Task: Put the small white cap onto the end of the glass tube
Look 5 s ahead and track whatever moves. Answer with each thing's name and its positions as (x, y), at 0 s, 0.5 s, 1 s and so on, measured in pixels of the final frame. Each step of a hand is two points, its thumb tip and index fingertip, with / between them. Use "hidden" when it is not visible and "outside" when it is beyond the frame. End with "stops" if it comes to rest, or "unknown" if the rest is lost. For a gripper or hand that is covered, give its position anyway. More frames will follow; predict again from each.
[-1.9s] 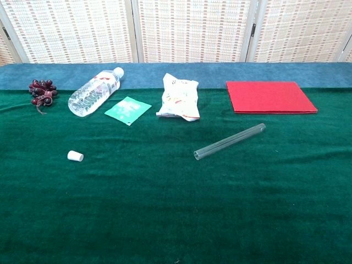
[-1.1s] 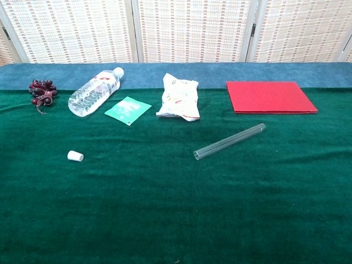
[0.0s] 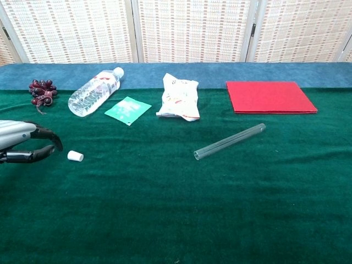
small white cap: (75, 156) (75, 156) (80, 157) (83, 156) stops
clear glass test tube: (230, 141) (230, 141) (230, 141) (230, 141) (230, 141) (230, 141) (230, 141) (230, 141) (230, 141) (230, 141) (230, 134)
left robot hand: (54, 147)/(61, 150) (59, 148)/(64, 152) (69, 148)/(73, 153) (75, 146)/(80, 150) (60, 129)/(70, 130) (42, 123)/(56, 122) (45, 130)/(54, 125) (47, 130)/(53, 130) (44, 130)/(50, 131) (45, 136)/(48, 134) (49, 137)/(52, 134)
right robot hand: outside outside outside outside outside (323, 81)/(289, 67) (258, 125)/(240, 113) (243, 144)/(227, 131) (238, 144)/(226, 135) (236, 144)/(228, 137) (236, 137)/(229, 129)

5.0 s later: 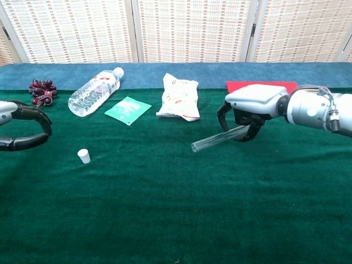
small white cap: (84, 156) (84, 156) (84, 156) (84, 156) (84, 156) (84, 156) (84, 156) (85, 154) (72, 96) (66, 37) (97, 33)
clear glass test tube: (228, 135) (259, 110) (274, 109) (279, 110) (282, 111) (285, 112) (286, 113) (287, 114) (250, 104) (190, 93) (175, 89)
left robot hand: (47, 136)/(50, 134) (75, 147)/(74, 137) (95, 153)/(93, 141) (74, 163)/(85, 143) (75, 164)/(86, 149) (78, 161)/(87, 150) (80, 159)/(88, 151) (81, 156)/(88, 148) (66, 99)/(74, 88) (58, 38)/(65, 26) (90, 35)/(96, 22)
right robot hand: (234, 139)/(227, 131) (265, 114)/(258, 105) (280, 114)/(272, 104) (284, 115)/(276, 105) (287, 115)/(280, 106) (289, 117)/(281, 107) (290, 118)/(283, 108) (290, 119)/(283, 109) (255, 110)/(249, 99) (199, 103)/(195, 93) (182, 100)/(179, 90)

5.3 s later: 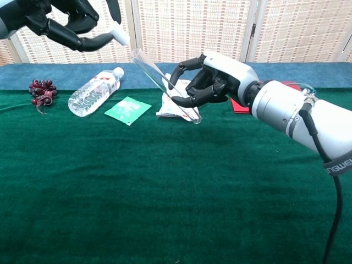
small white cap: (119, 34) (121, 34) (122, 36) (122, 36) (122, 34) (122, 37) (122, 39) (123, 41) (124, 49) (147, 98) (153, 136)
clear glass test tube: (166, 86) (166, 82) (164, 81) (161, 80) (158, 79) (156, 80) (154, 80) (154, 80) (160, 84) (186, 110) (194, 135)
left robot hand: (112, 36)/(118, 23) (115, 36)/(121, 23) (115, 39)/(121, 26) (115, 39)/(121, 25) (115, 37)/(121, 24) (116, 40)/(122, 26) (118, 42)/(124, 30) (120, 45)/(127, 34) (115, 52)/(128, 26) (94, 68)/(112, 13) (84, 79)/(102, 18)
right robot hand: (172, 98)/(171, 88) (172, 95)/(171, 85) (170, 94)/(168, 83) (166, 94)/(165, 83) (164, 93)/(163, 83) (161, 91)/(160, 81) (157, 88)/(156, 78) (152, 85)/(151, 75) (155, 87)/(155, 78) (182, 115)/(179, 106) (189, 141)/(185, 132)

